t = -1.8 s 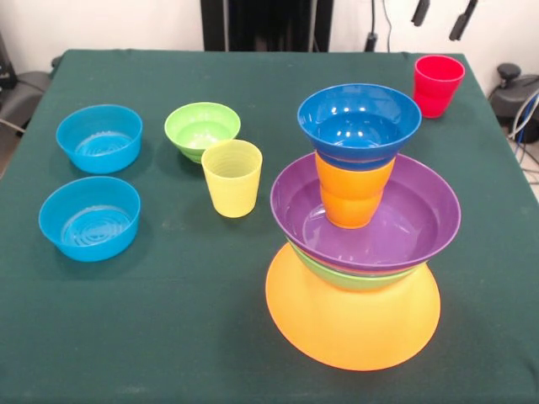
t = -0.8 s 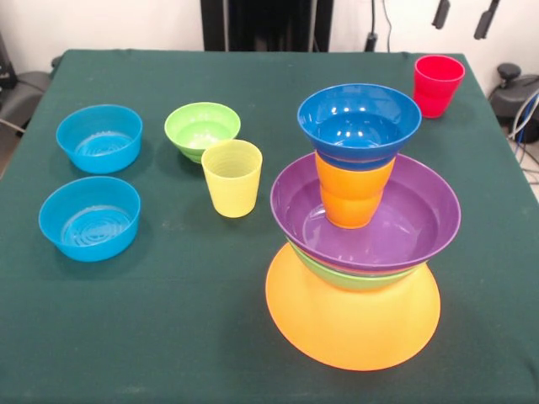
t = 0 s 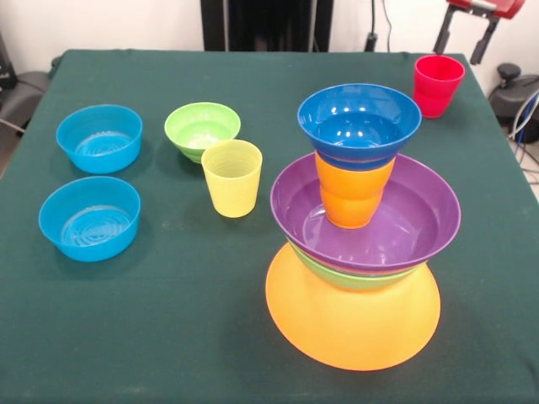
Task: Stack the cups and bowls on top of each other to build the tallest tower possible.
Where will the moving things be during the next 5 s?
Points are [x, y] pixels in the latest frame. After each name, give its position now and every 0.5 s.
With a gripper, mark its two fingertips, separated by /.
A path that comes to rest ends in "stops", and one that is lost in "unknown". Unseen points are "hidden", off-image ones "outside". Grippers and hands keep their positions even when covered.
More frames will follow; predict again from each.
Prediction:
red cup: [438, 86] [438, 86] [440, 85] [443, 80] [441, 71] [436, 65] stops
gripper: [474, 63]/[446, 55] [452, 83]/[427, 75] [464, 85]/[438, 78] [478, 84]/[452, 77] [486, 74]/[461, 67] [467, 67]/[443, 59] [464, 67]/[441, 57] [461, 64]/[438, 54] [459, 62]/[436, 51] [468, 61]/[445, 52] [480, 61]/[457, 52]

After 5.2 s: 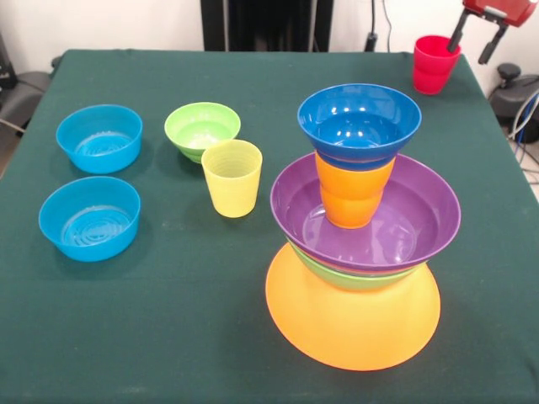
red cup: [435, 64] [435, 64] [435, 64] [433, 64] [435, 63] [444, 65] [467, 56] [476, 27] [481, 13] [494, 18] [493, 20]
gripper: [482, 62]/[458, 53] [483, 61]/[460, 53] [471, 67]/[448, 58] [457, 69]/[444, 64] [454, 68]/[454, 68] [467, 70]/[467, 70] [496, 59]/[496, 59] [510, 27]/[510, 27] [526, 2]/[526, 2] outside outside

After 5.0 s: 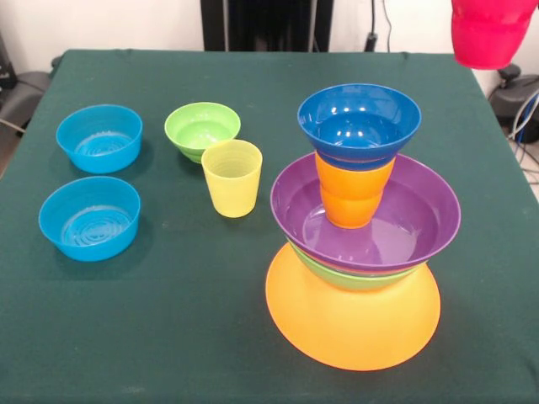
red cup: [493, 20] [477, 22] [460, 34] [433, 46] [413, 55] [397, 63] [385, 72] [372, 75] [372, 75] [380, 80] [373, 90]
gripper: outside [537, 2]/[537, 2] [512, 25]/[512, 25] [482, 43]/[482, 43] [455, 55]/[455, 55] [442, 66]/[442, 66] [430, 75]/[430, 75] [415, 79]/[415, 79] [419, 77]/[419, 77] [427, 85]/[427, 85] [417, 93]/[417, 93]

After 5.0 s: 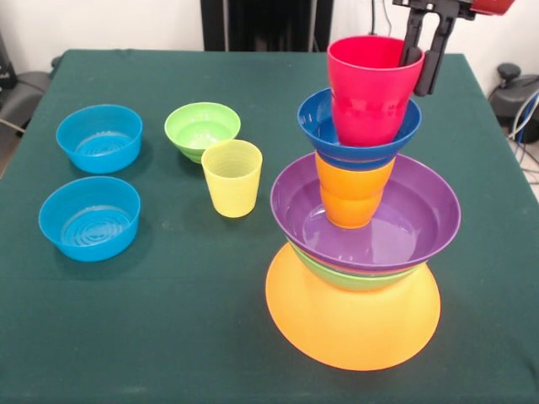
red cup: [373, 90] [372, 93] [371, 95] [368, 101] [365, 107] stops
gripper: [420, 92]/[420, 92] [417, 95]/[417, 95] [419, 95]/[419, 95] [417, 96]/[417, 96] [439, 101]/[392, 92] [439, 101]/[391, 92] [437, 101]/[390, 93] [428, 98]/[380, 91] [412, 76]/[362, 71] [443, 58]/[391, 57] [484, 48]/[432, 51]

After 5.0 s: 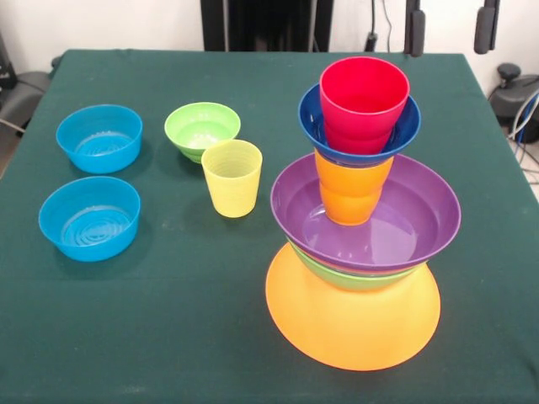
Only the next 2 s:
gripper: [484, 48]/[432, 51] [472, 38]/[419, 40] [436, 32]/[384, 35] [368, 33]/[316, 37] [328, 36]/[276, 39]

